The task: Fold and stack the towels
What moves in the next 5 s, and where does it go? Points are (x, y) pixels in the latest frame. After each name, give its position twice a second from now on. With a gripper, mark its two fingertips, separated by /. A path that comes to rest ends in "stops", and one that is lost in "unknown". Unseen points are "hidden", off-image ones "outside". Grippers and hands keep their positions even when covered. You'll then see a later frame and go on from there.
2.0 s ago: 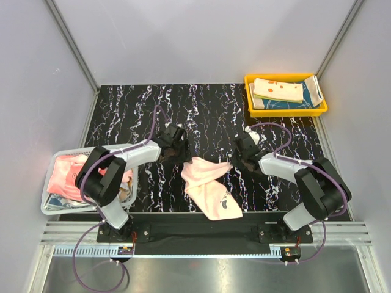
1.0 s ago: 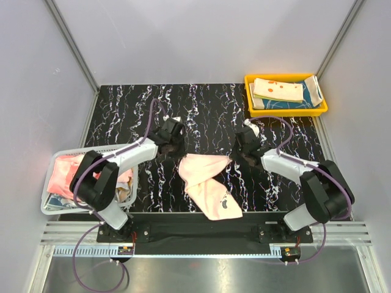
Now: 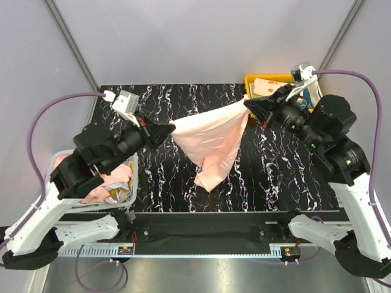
light pink towel: (213, 140) (210, 137) (207, 134) (204, 131) (204, 138) (204, 145) (204, 150) stops
robot's left gripper: (174, 124)/(175, 124) (163, 120)/(163, 120) (159, 83)/(159, 83) (176, 87)/(176, 87) (178, 89)/(178, 89) (179, 110)/(180, 110) (179, 141)/(179, 141) (179, 142)/(179, 142) (175, 160)/(182, 159) (169, 154)/(179, 151) (166, 147)/(178, 142)
robot's right gripper: (246, 100)/(246, 100) (250, 105)/(250, 105) (223, 84)/(223, 84) (224, 85)/(224, 85) (225, 96)/(225, 96) (228, 111)/(228, 111) (224, 139)/(224, 139) (228, 142)/(228, 142) (227, 160)/(232, 161) (229, 154)/(235, 156) (230, 143)/(236, 145)

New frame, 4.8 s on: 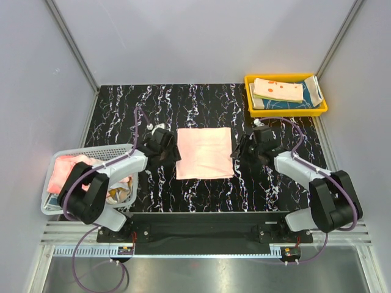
light pink towel: (205, 153) (205, 153) (205, 153) (205, 153) (205, 153) (205, 153) (205, 153) (205, 154) (207, 137) (207, 146) (200, 150)
robot's left gripper: (168, 160)/(180, 157) (170, 131)/(181, 127) (175, 130)/(184, 127) (176, 129)/(183, 127) (170, 132)/(181, 128) (173, 134)/(181, 132) (175, 133)/(182, 131) (179, 131)/(179, 131) (180, 123)/(180, 123) (171, 132)/(171, 132) (169, 123)/(169, 123)
robot's right gripper: (232, 156)/(238, 158) (227, 129)/(233, 131) (227, 129)/(232, 130) (228, 128)/(231, 129) (228, 129)/(234, 131) (229, 128)/(234, 130) (225, 129)/(229, 130) (227, 130)/(227, 130) (230, 118)/(230, 118) (239, 117)/(239, 117) (227, 124)/(227, 124)

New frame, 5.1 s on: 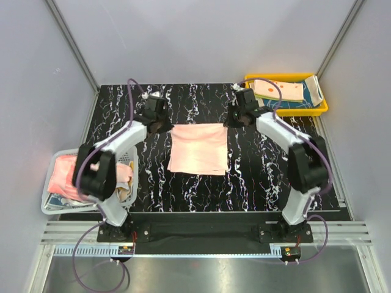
light pink towel: (199, 150) (198, 139) (198, 144) (197, 148) (197, 150) stops
robot's left gripper: (171, 127)/(171, 127) (175, 114)/(175, 114) (173, 126)/(173, 126) (171, 140)/(171, 140) (170, 147)/(170, 147) (168, 154)/(172, 152) (172, 138)/(177, 136) (173, 155)/(177, 154) stops
robot's right gripper: (225, 125)/(225, 125) (225, 116)/(225, 116) (225, 130)/(225, 130) (222, 142)/(222, 142) (224, 146)/(224, 146) (221, 153)/(224, 153) (222, 145)/(227, 146) (222, 163)/(226, 163) (224, 158)/(230, 159) (217, 152)/(227, 154) (218, 153)/(218, 153)

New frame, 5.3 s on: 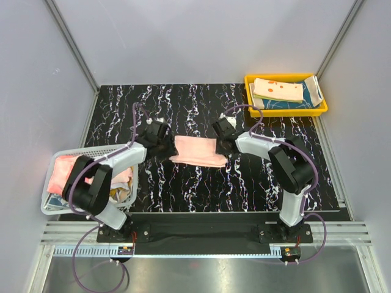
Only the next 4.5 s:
light pink towel: (198, 151) (213, 136) (237, 105) (252, 88) (259, 84) (266, 84) (276, 87) stops
robot's left gripper: (171, 155)/(178, 153) (164, 134)/(172, 132) (152, 139)/(161, 138) (149, 142)/(158, 142) (149, 142)/(158, 142) (150, 143)/(158, 142) (150, 144)/(159, 143) (150, 144)/(159, 143) (147, 140)/(156, 139) (143, 138)/(153, 137)
robot's right gripper: (221, 152)/(221, 152) (229, 128)/(229, 128) (255, 93)/(255, 93) (269, 85)/(269, 85) (278, 79)/(278, 79) (284, 80)/(284, 80) (296, 83)/(296, 83) (284, 86)/(301, 84) (263, 76)/(283, 79) (230, 128)/(249, 131)

